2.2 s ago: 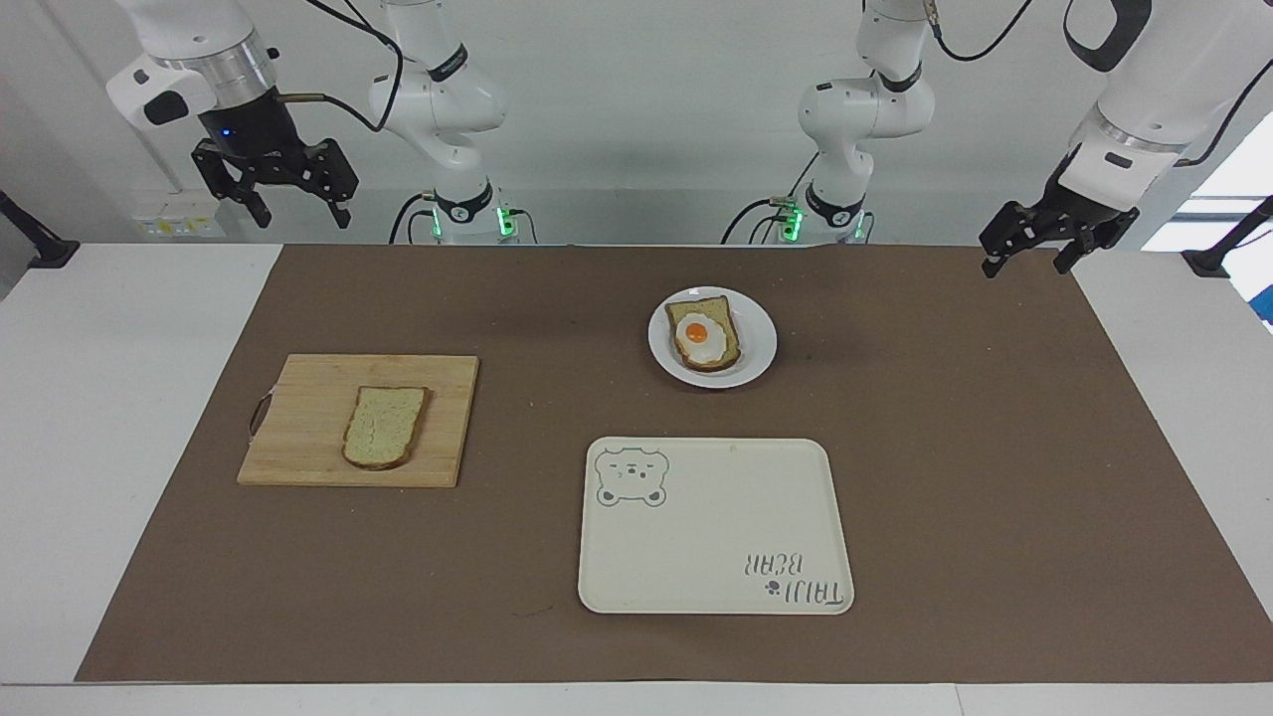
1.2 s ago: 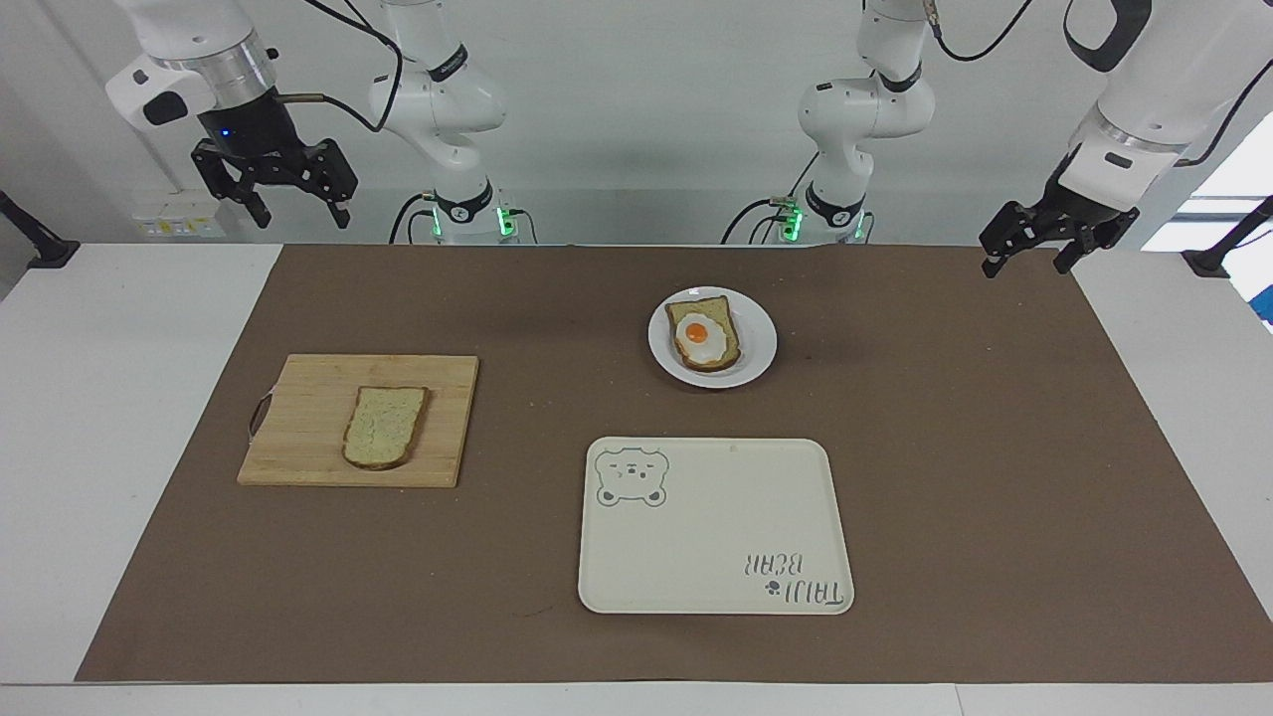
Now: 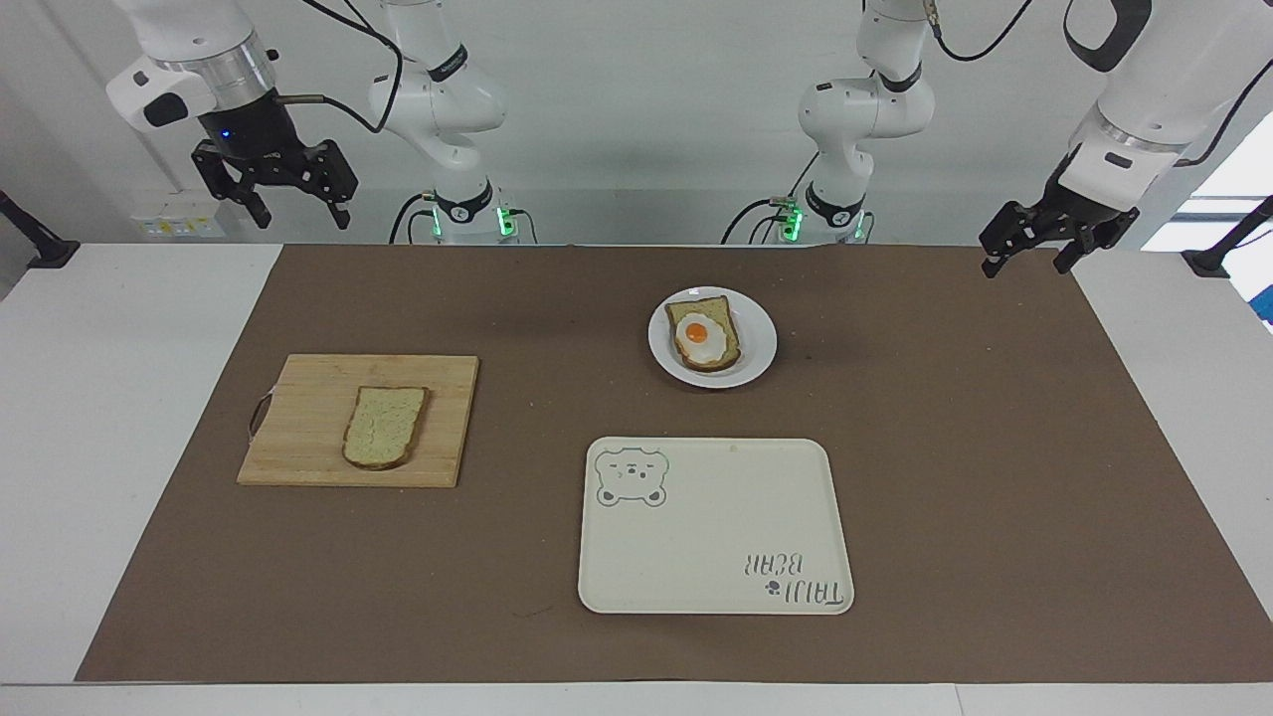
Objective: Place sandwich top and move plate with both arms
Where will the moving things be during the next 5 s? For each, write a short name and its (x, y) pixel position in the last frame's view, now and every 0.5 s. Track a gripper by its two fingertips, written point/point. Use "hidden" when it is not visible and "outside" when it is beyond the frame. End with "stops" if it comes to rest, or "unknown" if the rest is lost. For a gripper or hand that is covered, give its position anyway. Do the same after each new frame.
robot's right gripper: (268, 222)/(342, 224) (267, 222)/(341, 224) (267, 222)/(341, 224) (267, 222)/(341, 224) (265, 222)/(339, 224) (276, 259)/(348, 260) (280, 311)/(349, 310) (291, 368)/(352, 368) (305, 404)/(360, 406) (319, 416)/(371, 417) (334, 415)/(373, 415)

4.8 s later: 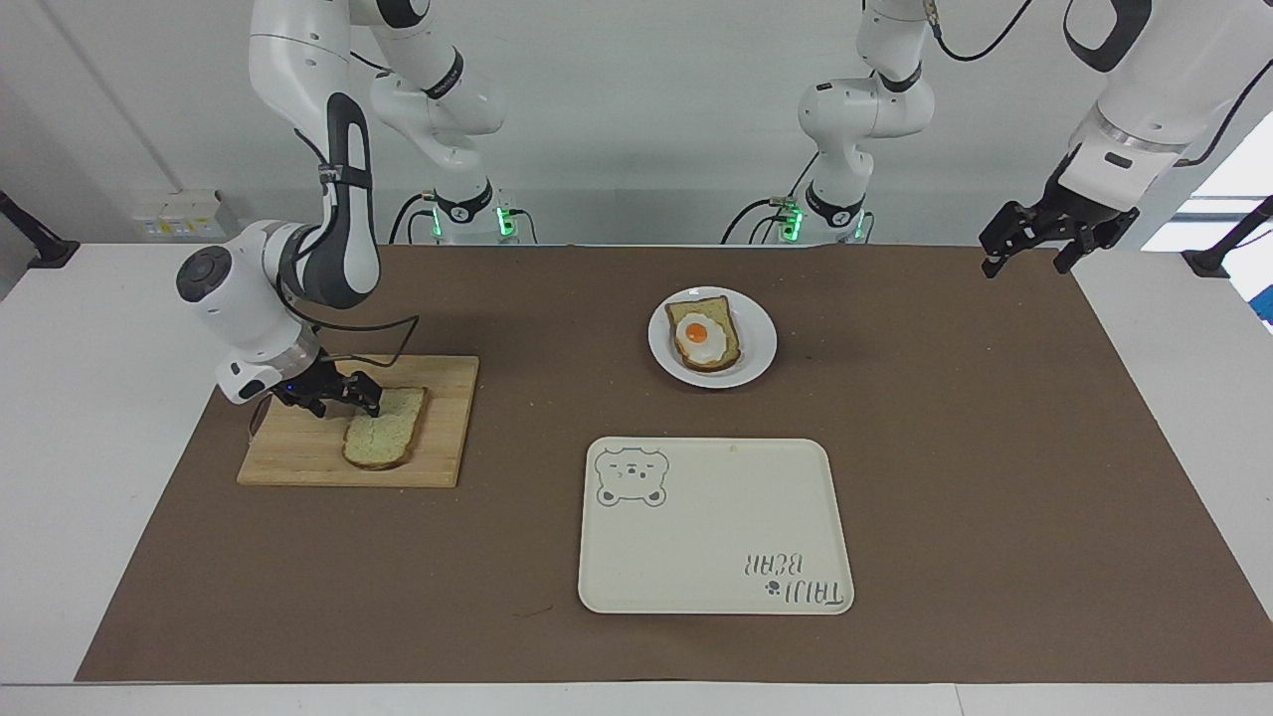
plain bread slice: (384, 426) (384, 426) (383, 426) (378, 426) (369, 423) (387, 385) (443, 354) (524, 339) (602, 319) (655, 313) (694, 318)
robot's right gripper: (323, 413)/(374, 413) (353, 416)/(369, 416) (357, 416)/(360, 416) (351, 419)/(354, 419) (338, 408)/(341, 408) (354, 364)/(357, 364) (411, 336)/(414, 336) (497, 323)/(500, 322) (569, 308)/(572, 307) (623, 300)/(627, 299) (663, 307)/(666, 306)

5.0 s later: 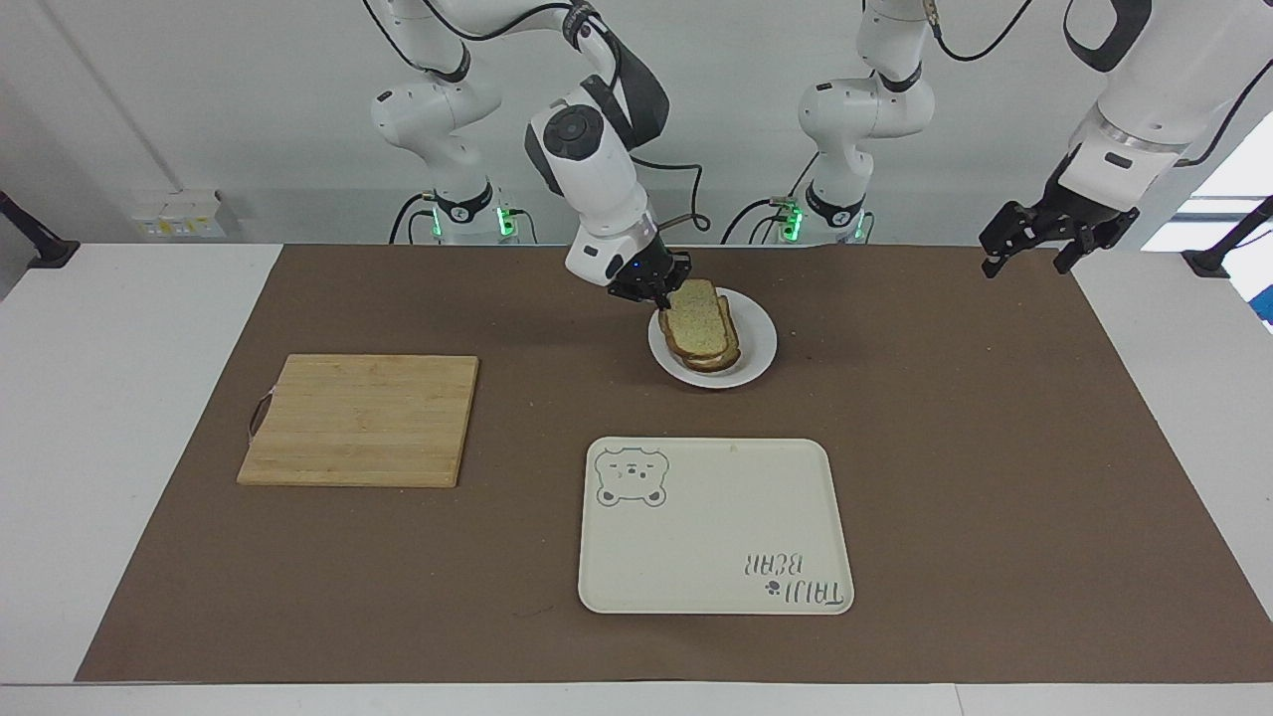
plain bread slice: (694, 318) (712, 334) stops
robot's left gripper: (992, 270)/(1059, 266) (992, 270)/(1059, 266) (992, 270)/(1059, 266) (992, 270)/(1059, 266) (992, 270)/(1059, 266) (992, 270)/(1059, 266) (987, 268)/(1053, 263) (921, 280)/(977, 289) (861, 309)/(903, 329) (817, 328)/(852, 349) (772, 328)/(800, 346)
robot's right gripper: (663, 306)/(666, 306) (685, 325)/(688, 324) (687, 333)/(690, 333) (688, 331)/(691, 330) (680, 333)/(701, 329) (630, 360)/(683, 353) (575, 373)/(631, 369) (541, 338)/(600, 337) (456, 317)/(517, 318) (373, 291)/(435, 294) (313, 276)/(377, 281)

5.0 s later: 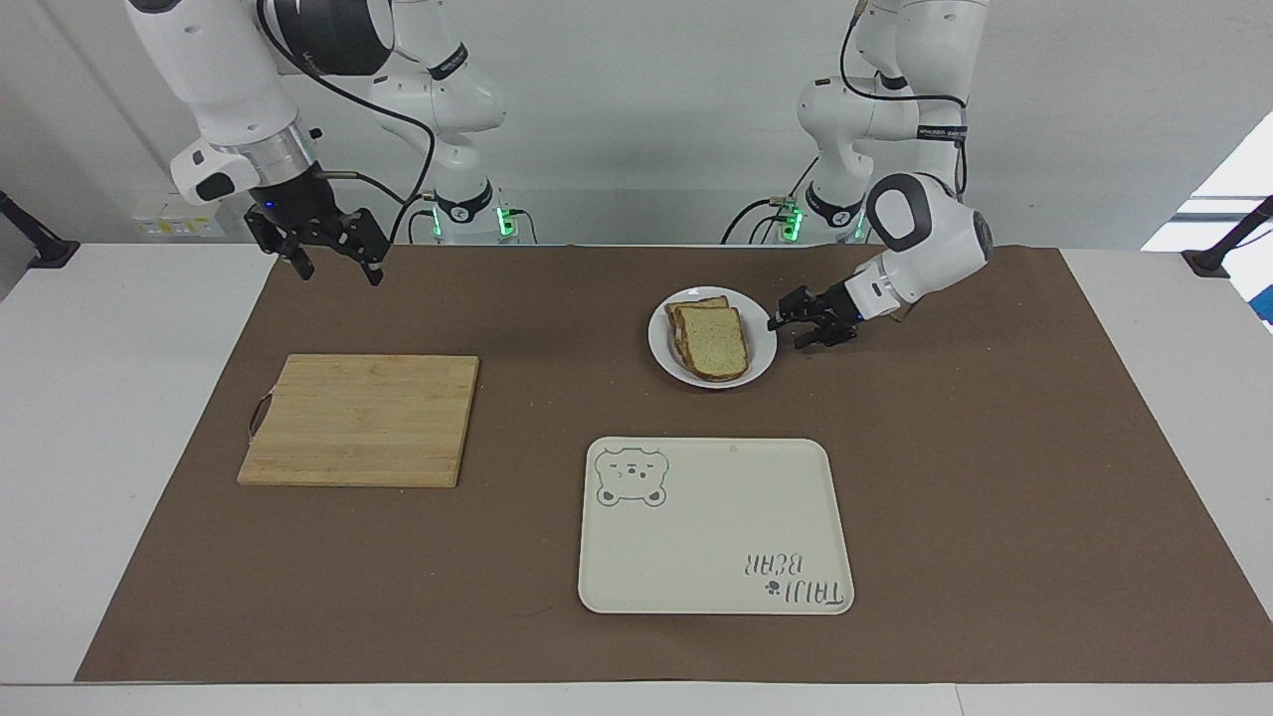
plain bread slice: (714, 344) (714, 344) (702, 339) (709, 353) (729, 393) (739, 465) (736, 521) (724, 530) stops
round white plate: (712, 336) (712, 336) (703, 335) (714, 348) (731, 386) (739, 457) (736, 512) (723, 520) stops
bread slice with fried egg: (702, 334) (702, 334) (693, 332) (704, 344) (719, 380) (725, 451) (721, 506) (709, 515) stops
robot's left gripper: (773, 328)/(800, 346) (757, 329)/(773, 339) (750, 331)/(753, 334) (767, 338)/(769, 339) (790, 371)/(791, 372) (799, 440)/(800, 441) (799, 489)/(800, 490) (771, 495)/(774, 496) (812, 494)/(839, 502) (875, 478)/(918, 475) (942, 410)/(1002, 407)
robot's right gripper: (314, 276)/(378, 282) (271, 227)/(340, 236) (268, 219)/(339, 228) stops

